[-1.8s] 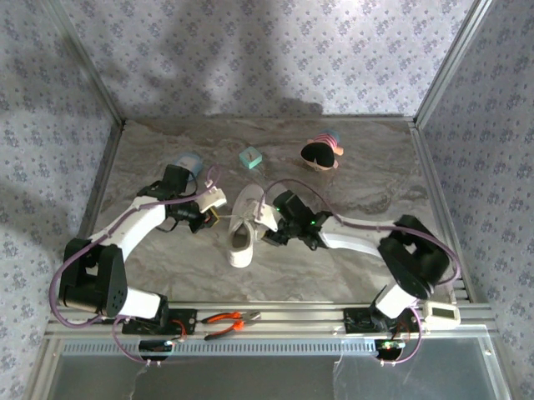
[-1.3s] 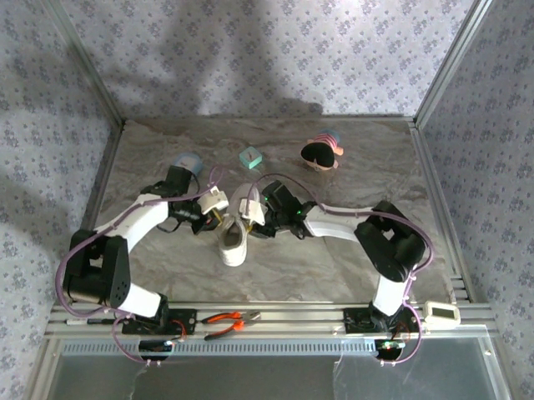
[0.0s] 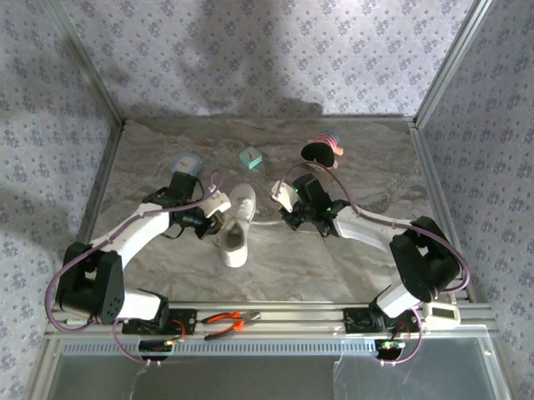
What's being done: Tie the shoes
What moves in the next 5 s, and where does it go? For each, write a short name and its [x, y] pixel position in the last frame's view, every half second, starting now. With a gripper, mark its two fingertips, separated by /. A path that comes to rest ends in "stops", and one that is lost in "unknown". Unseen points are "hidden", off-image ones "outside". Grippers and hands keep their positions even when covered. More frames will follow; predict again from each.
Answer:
white laced sneaker: [239, 224] [239, 224] [239, 224] [241, 225] [254, 227] [254, 227] [254, 227] [251, 226] stops
robot's left gripper: [222, 226]/[222, 226] [219, 233]/[219, 233] [225, 221]/[225, 221] [227, 221]/[227, 221] [239, 218]/[239, 218] [239, 220]/[239, 220] [239, 219]/[239, 219] [239, 222]/[239, 222] [224, 216]/[229, 226] [222, 227]/[226, 239] [232, 238]/[232, 240]
robot's right gripper: [281, 208]/[281, 208] [270, 219]/[274, 212] [241, 227]/[250, 219] [245, 222]/[245, 222] [260, 223]/[261, 223] [255, 229]/[265, 218] [245, 228]/[251, 214] [238, 220]/[238, 219] stops

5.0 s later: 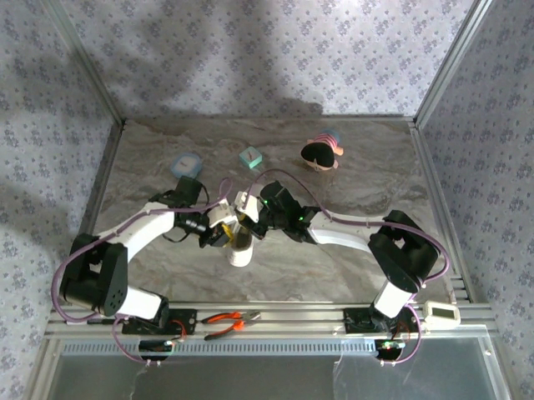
robot's left gripper: [232, 237]/[232, 240] [224, 224]/[224, 224] [227, 209]/[227, 209] [232, 204]/[232, 204] [238, 200]/[238, 200] [241, 198]/[241, 198] [242, 198]/[242, 198] [241, 199]/[241, 199] [241, 201]/[241, 201] [240, 209]/[240, 209] [242, 209]/[242, 209]
robot's right gripper: [239, 218]/[239, 218] [239, 220]/[241, 216] [243, 213]/[250, 201] [250, 201]/[260, 191] [310, 220]/[326, 217] [300, 226]/[314, 222] [309, 226]/[311, 225] [302, 230]/[314, 226] [319, 227]/[319, 227] [257, 135]/[257, 135] [211, 170]/[223, 164]

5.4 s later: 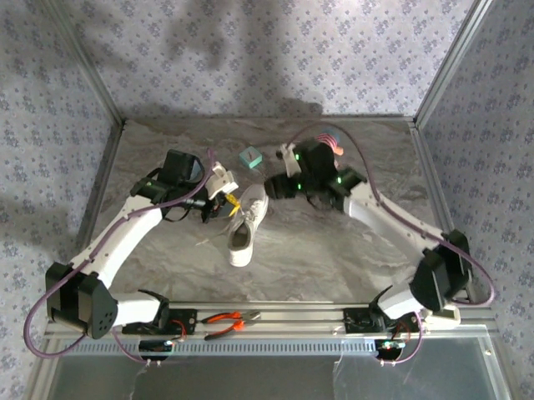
robot's left gripper: [238, 207]/[238, 207] [240, 198]/[240, 198] [242, 199]/[242, 199] [218, 182]/[228, 192] [183, 209]/[198, 205] [188, 220]/[196, 217] [191, 196]/[191, 196] [222, 196]/[222, 196] [281, 229]/[281, 229] [302, 240]/[302, 240] [301, 240]/[306, 255]
robot's right gripper: [266, 186]/[281, 181] [242, 214]/[256, 197] [233, 205]/[241, 195] [241, 196]/[241, 196] [236, 196]/[236, 196] [236, 197]/[236, 197] [237, 192]/[237, 192] [244, 191]/[244, 191] [243, 191]/[243, 191] [237, 196]/[237, 196] [230, 202]/[230, 202]

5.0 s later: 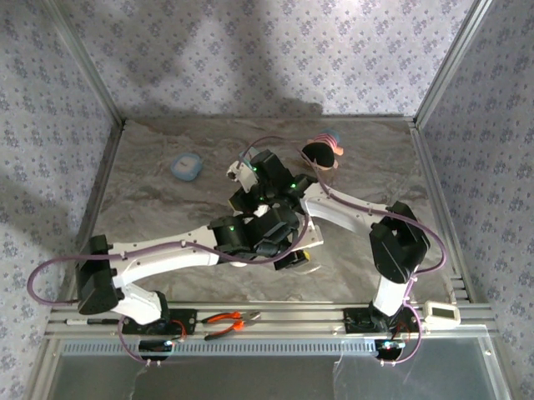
robot's left gripper: [301, 240]/[306, 255] [238, 199]/[250, 210] [213, 199]/[224, 203] [226, 193]/[235, 198] [233, 192]/[240, 196] [234, 197]/[234, 197] [232, 192]/[232, 192] stops
robot's right gripper: [230, 202]/[230, 202] [235, 203]/[235, 203] [235, 204]/[235, 204] [233, 205]/[233, 205] [232, 207]/[232, 207] [240, 218]/[247, 206] [260, 238]/[269, 229] [255, 242]/[259, 237] [263, 232]/[263, 232] [259, 238]/[267, 231] [251, 211]/[257, 204]

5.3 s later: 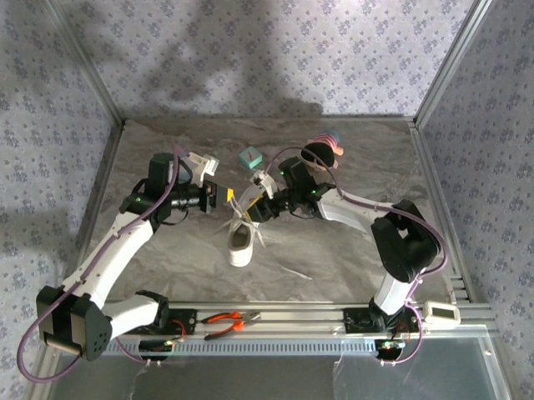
robot's left gripper: [232, 193]/[232, 193] [232, 195]/[232, 195] [228, 201]/[228, 201] [219, 201]/[227, 206] [262, 228]/[263, 239] [240, 212]/[243, 222] [251, 222]/[250, 228] [251, 220]/[249, 228] [247, 224]/[247, 226] [242, 219]/[242, 219] [249, 218]/[249, 218]
robot's right gripper: [245, 214]/[251, 208] [249, 212]/[249, 212] [256, 216]/[256, 216] [253, 215]/[253, 215] [254, 207]/[254, 207] stops

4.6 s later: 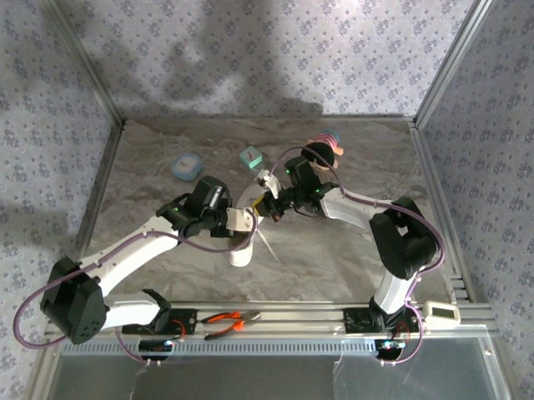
robot's left gripper: [242, 219]/[242, 219] [249, 218]/[249, 218] [248, 213]/[248, 213] [248, 212]/[248, 212] [244, 209]/[246, 213] [240, 206]/[245, 212] [232, 198]/[235, 215] [244, 202]/[244, 217] [245, 204]/[245, 217] [248, 207]/[247, 217] [250, 211]/[250, 211]

